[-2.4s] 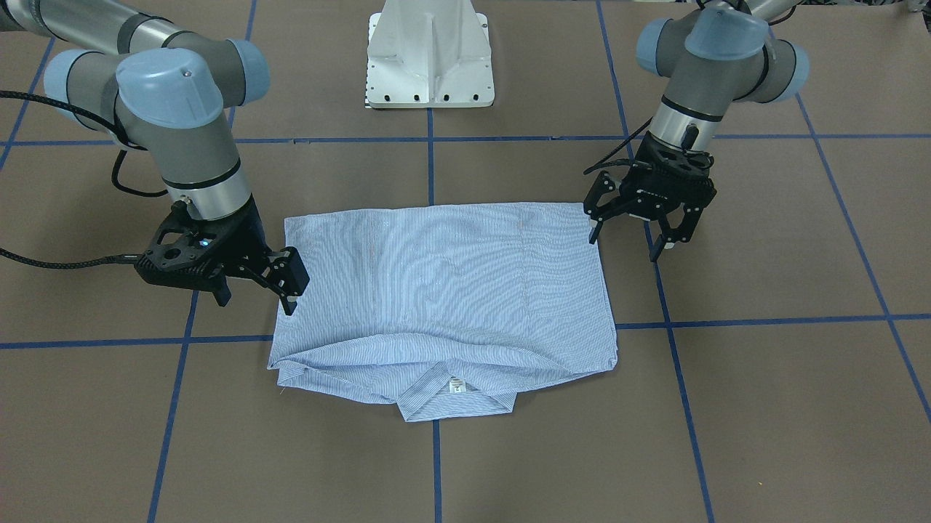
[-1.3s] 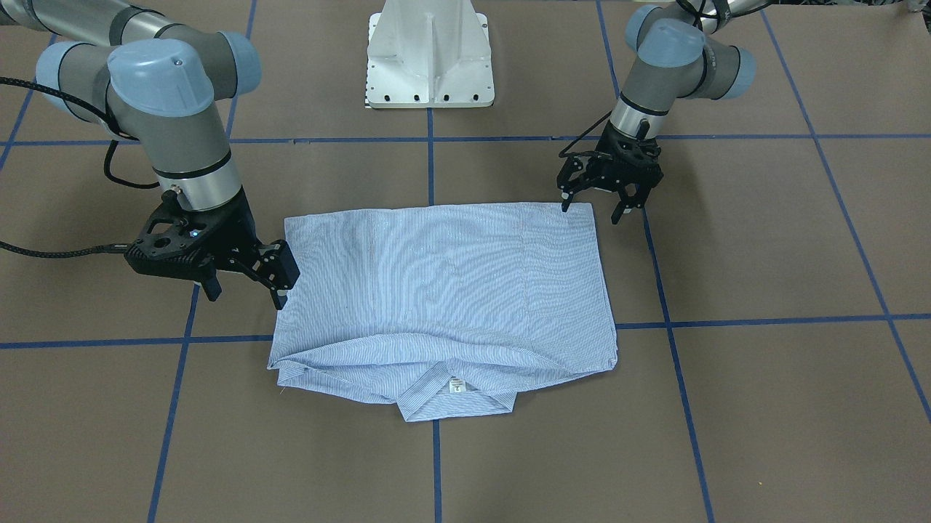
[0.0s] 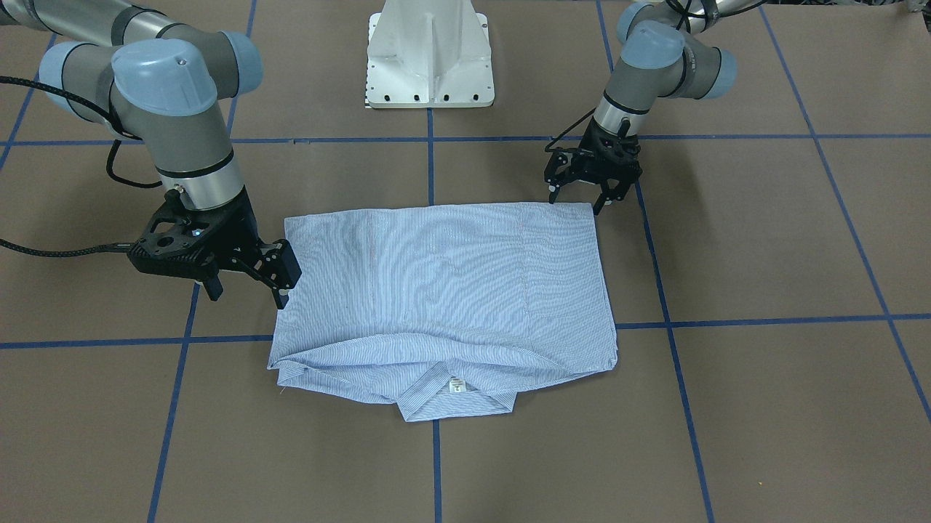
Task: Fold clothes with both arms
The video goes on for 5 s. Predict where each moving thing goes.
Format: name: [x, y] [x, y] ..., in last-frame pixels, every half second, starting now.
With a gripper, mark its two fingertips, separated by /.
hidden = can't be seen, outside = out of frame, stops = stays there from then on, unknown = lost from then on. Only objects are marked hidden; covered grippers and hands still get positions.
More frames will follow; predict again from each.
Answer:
light blue striped shirt: [444, 302] [446, 302] [448, 302] [451, 305] [465, 331] [477, 354] [477, 358] stops
robot's left gripper: [593, 213]/[552, 202] [592, 216]/[554, 205] [575, 215]/[564, 211] [591, 225]/[590, 225] [631, 293]/[630, 292] [621, 408]/[620, 408] [615, 441]/[612, 440] [668, 391]/[621, 376] [681, 354]/[626, 335] [650, 343]/[597, 324] [637, 340]/[584, 322]
robot's right gripper: [282, 305]/[221, 298] [283, 305]/[222, 297] [285, 304]/[224, 297] [287, 304]/[226, 296] [293, 300]/[233, 293] [297, 298]/[238, 291] [312, 292]/[254, 285] [346, 281]/[293, 271] [355, 286]/[306, 270] [357, 288]/[312, 273] [358, 284]/[320, 266]

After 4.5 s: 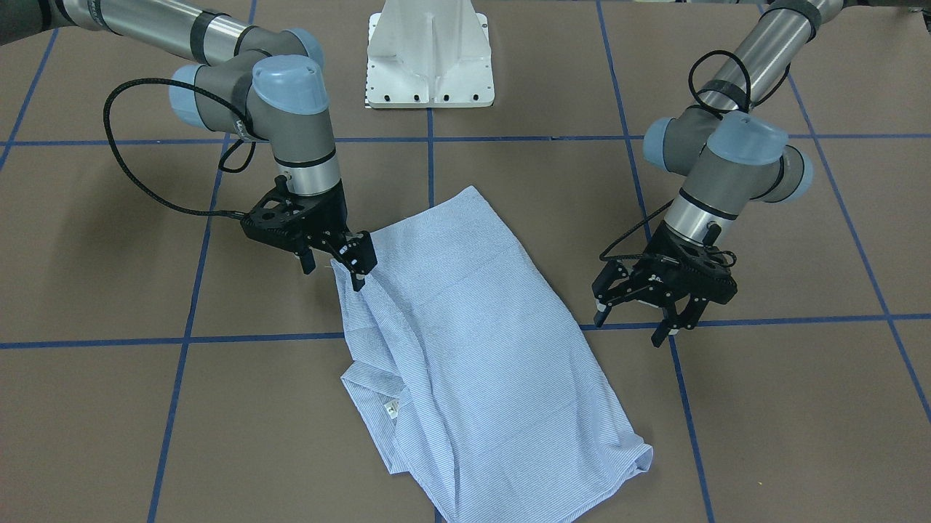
light blue striped shirt: [477, 363] [477, 363] [477, 363] [477, 363] [477, 363] [477, 363] [475, 358] [470, 348] [466, 338] [463, 334] [461, 331]
robot's left gripper: [652, 343]/[599, 325] [638, 340]/[585, 323] [635, 339]/[582, 321] [634, 338]/[581, 320] [635, 338]/[582, 320] [639, 337]/[586, 319] [641, 336]/[588, 319] [638, 332]/[585, 314] [599, 291]/[550, 269] [564, 200]/[525, 181] [525, 163]/[499, 157]
robot's right gripper: [357, 289]/[312, 273] [358, 285]/[319, 267] [366, 275]/[327, 258] [362, 276]/[324, 260] [365, 274]/[333, 261] [362, 271]/[342, 264] [349, 268]/[347, 267] [356, 248]/[354, 247] [375, 200]/[373, 200] [375, 192]/[373, 192] [374, 189]/[371, 189]

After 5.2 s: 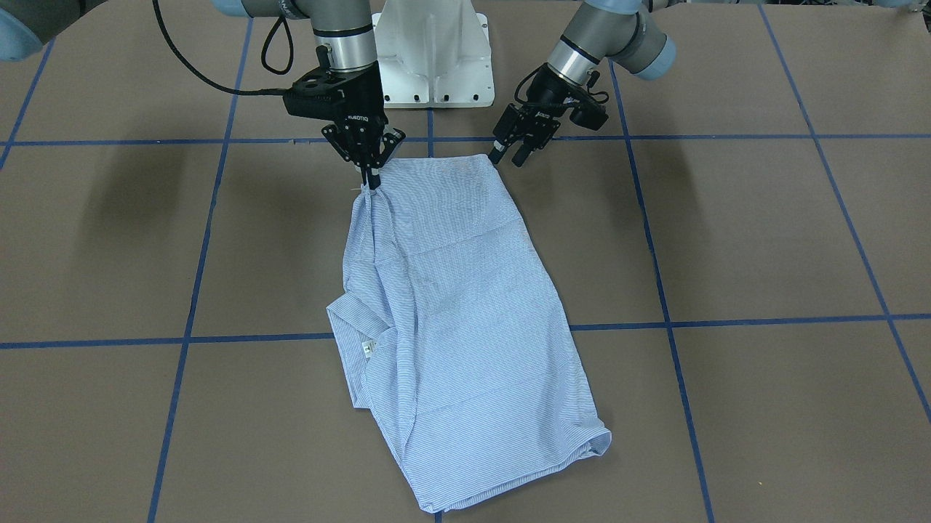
light blue striped shirt: [460, 330] [460, 330] [460, 330] [457, 312] [446, 253] [437, 202] [441, 223] [444, 244] [448, 266] [448, 273] [448, 277]
robot's left gripper: [514, 166]/[492, 162] [490, 173]/[469, 171] [487, 172]/[470, 171] [481, 140]/[480, 140] [485, 83]/[485, 83] [498, 60]/[497, 60] [493, 132]/[493, 131] [526, 225]/[525, 225] [527, 282]/[526, 282] [525, 296]/[524, 296] [542, 315]/[521, 315]
robot's right gripper: [373, 189]/[371, 188] [373, 190]/[370, 189] [372, 190]/[370, 190] [372, 182]/[369, 181] [366, 111]/[364, 111] [353, 91]/[351, 91] [347, 152]/[344, 152] [359, 231]/[357, 231] [387, 288]/[384, 288] [396, 318]/[394, 317] [405, 335]/[383, 328]

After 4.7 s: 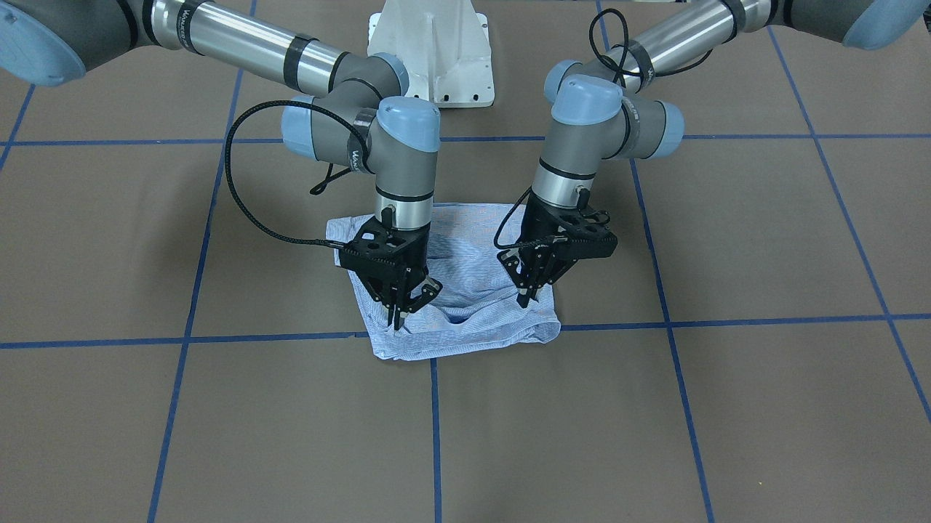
robot's left gripper: [525, 305]/[524, 305] [571, 314]/[530, 309] [599, 301]/[544, 288] [603, 296]/[548, 281] [626, 278]/[571, 261] [634, 272]/[579, 254] [641, 271]/[586, 254] [693, 262]/[636, 241] [718, 261]/[660, 238] [792, 253]/[731, 228] outside/[894, 222]
robot's right gripper: [396, 328]/[393, 327] [416, 330]/[376, 319] [434, 310]/[381, 298] [438, 316]/[386, 308] [434, 348]/[384, 339] [429, 372]/[377, 361] [396, 360]/[337, 352] [245, 302]/[174, 305] [1, 251]/outside outside outside

